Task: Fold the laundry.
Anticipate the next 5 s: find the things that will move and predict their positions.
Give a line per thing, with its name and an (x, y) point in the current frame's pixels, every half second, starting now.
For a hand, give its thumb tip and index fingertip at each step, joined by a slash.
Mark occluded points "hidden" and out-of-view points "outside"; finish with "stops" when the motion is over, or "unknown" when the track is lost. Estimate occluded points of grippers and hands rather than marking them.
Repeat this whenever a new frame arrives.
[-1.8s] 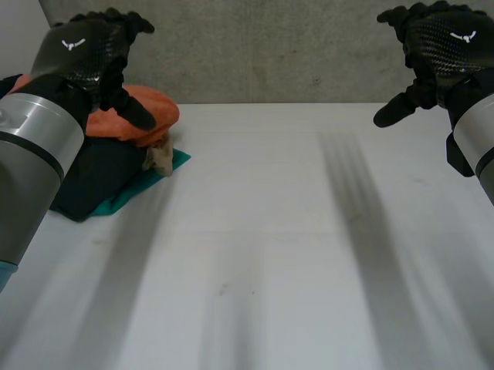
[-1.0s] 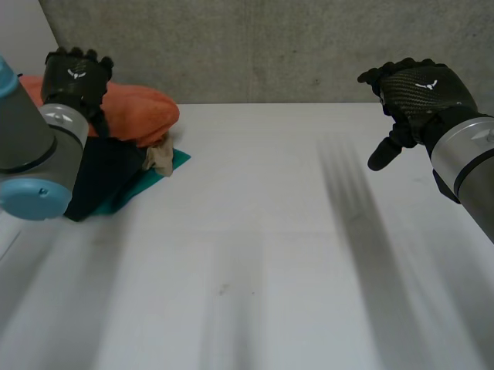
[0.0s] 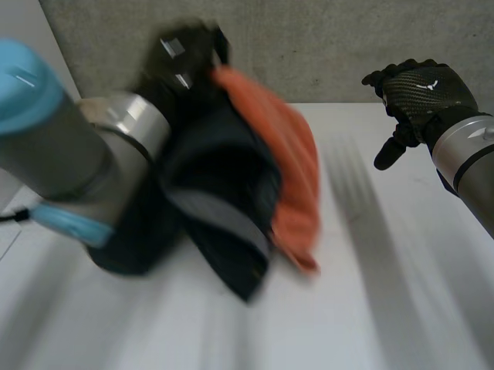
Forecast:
orange towel: (266, 166) (302, 219) (320, 224) (334, 217) (333, 215) (323, 219) (311, 90) (293, 186) (286, 220) (284, 221) (273, 213)
dark navy shorts: (193, 193) (225, 247) (178, 197) (110, 119) (90, 125) stops
left robot hand: (212, 85)/(225, 58) (196, 210)/(228, 154) (130, 166)/(150, 112) (51, 79)/(52, 35) (120, 111)/(131, 52) (234, 207)/(250, 153) (213, 98)/(226, 57) (206, 222)/(228, 164) (182, 239)/(207, 181) (187, 240)/(207, 200) (195, 218)/(208, 195)
right robot hand: (379, 165)/(364, 81) (362, 221)/(335, 153) (369, 225)/(344, 172) (383, 215)/(363, 178) (372, 194)/(351, 156) (349, 183)/(324, 138) (381, 66)/(375, 33) (362, 179)/(345, 151) (385, 236)/(363, 190) (402, 255)/(381, 205) (373, 232)/(361, 197)

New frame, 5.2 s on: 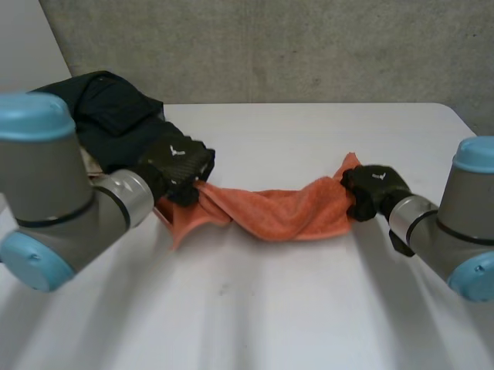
orange towel: (266, 208) (288, 146) (340, 46) (292, 207) (292, 209) (292, 209) (292, 210) (296, 214) (310, 165) (324, 106) (302, 154)
left robot hand: (193, 199)/(204, 179) (175, 120)/(184, 101) (168, 5)/(178, 0) (188, 234)/(196, 211) (175, 237)/(198, 193) (189, 249)/(207, 217) (191, 255)/(209, 220) (182, 196)/(195, 173) (180, 132)/(190, 111) (184, 81)/(194, 58) (195, 104)/(206, 79)
right robot hand: (353, 213)/(346, 185) (417, 114)/(403, 92) outside (369, 216)/(354, 199) (372, 237)/(356, 217) (374, 239)/(359, 219) (379, 228)/(364, 208) (409, 167)/(395, 149) (417, 108)/(404, 88) (414, 84)/(402, 54) (417, 194)/(417, 139)

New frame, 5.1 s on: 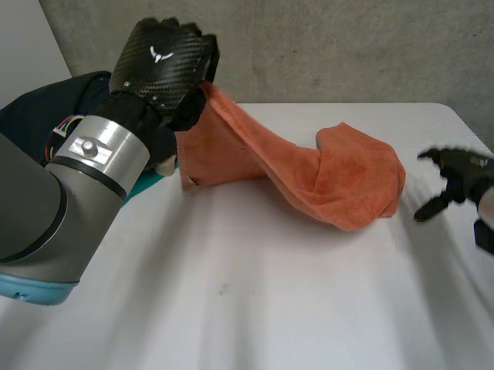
orange towel: (297, 163) (290, 164) (276, 158) (279, 170) (324, 204) (305, 31) (308, 146) (311, 238) (317, 231) (322, 225) (327, 217)
left robot hand: (197, 108)/(208, 83) (212, 80)/(226, 50) (202, 76)/(214, 46) (177, 85)/(188, 57) (143, 160)/(153, 140) outside outside (132, 271)/(161, 234) (134, 276)/(162, 237) (135, 281)/(163, 240) (151, 247)/(175, 209)
right robot hand: (418, 217)/(420, 156) (393, 228)/(391, 196) (395, 210)/(393, 186) (423, 186)/(418, 170) (492, 171)/(484, 150) outside outside (491, 239)/(471, 217) outside outside outside

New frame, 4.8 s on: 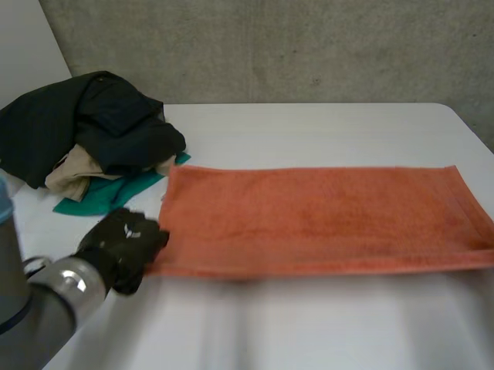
orange towel: (326, 221) (328, 211) (326, 207) (326, 207) (326, 207) (332, 207) (341, 207) (319, 210) (289, 212) (277, 213) (254, 215)
left robot hand: (137, 284)/(164, 241) (174, 193)/(191, 160) (198, 162)/(217, 110) (190, 175)/(211, 116) (184, 187)/(205, 122) (181, 194)/(203, 128) (178, 193)/(200, 126) (172, 186)/(194, 116) (185, 182)/(206, 112) (193, 185)/(212, 113) (185, 196)/(198, 127)
right robot hand: outside (471, 173)/(455, 153) (458, 140)/(442, 86) (480, 197)/(473, 148) (492, 228)/(489, 182) (492, 224)/(484, 177) outside (342, 199)/(305, 159) (302, 233)/(266, 191) (325, 234)/(299, 196) (250, 244)/(217, 196)

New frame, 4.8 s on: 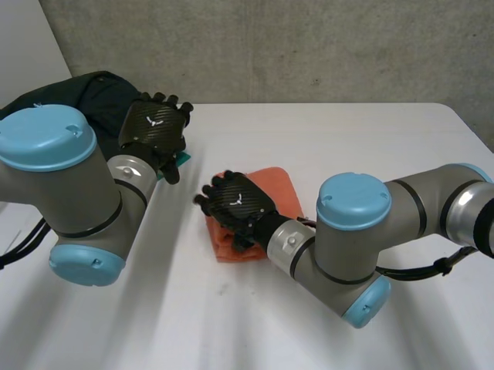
orange towel: (254, 215) (254, 215) (255, 215) (256, 216) (309, 197) (446, 150) (467, 161) (471, 163) stops
dark navy shorts: (89, 127) (89, 127) (89, 127) (89, 127) (89, 127) (89, 127) (89, 127) (89, 127) (107, 143) (154, 184) (200, 224)
left robot hand: (173, 180)/(188, 107) (204, 220)/(214, 157) (228, 213)/(245, 149) (250, 184)/(296, 112) (279, 198)/(346, 123) (292, 170)/(365, 78) (289, 155)/(355, 59) (198, 123)/(232, 42) (88, 128)/(94, 77) (132, 168)/(142, 110) (176, 208)/(190, 143)
right robot hand: (238, 245)/(198, 200) (270, 241)/(247, 190) (302, 237)/(292, 180) (307, 240)/(300, 186) (332, 220)/(333, 183) (455, 153)/(472, 123) (480, 170)/(492, 150) outside (384, 220)/(343, 153) (380, 227)/(349, 155) (376, 235)/(354, 157)

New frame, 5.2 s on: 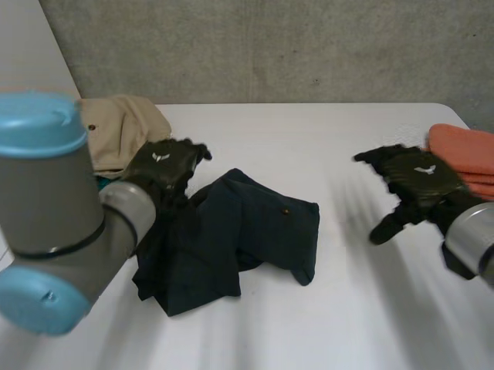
dark navy shorts: (218, 240) (251, 200) (284, 159) (291, 162) (284, 181) (284, 181) (291, 181) (303, 196) (297, 202) (278, 162) (274, 218)
left robot hand: (193, 224)/(209, 156) (182, 161)/(199, 103) (170, 98)/(189, 49) (187, 80)/(197, 17) (222, 159)/(227, 91) (248, 259)/(257, 216) (238, 220)/(247, 190) (207, 189)/(218, 164) (191, 193)/(202, 171) (185, 170)/(195, 144) (166, 274)/(184, 243)
right robot hand: (374, 238)/(357, 158) (376, 163)/(359, 99) (378, 88)/(362, 39) (362, 89)/(351, 42) (362, 168)/(350, 118) (383, 232)/(364, 191) (386, 205)/(371, 175) (403, 193)/(388, 166) (394, 197)/(377, 171) (365, 169)/(352, 141) (386, 251)/(364, 224)

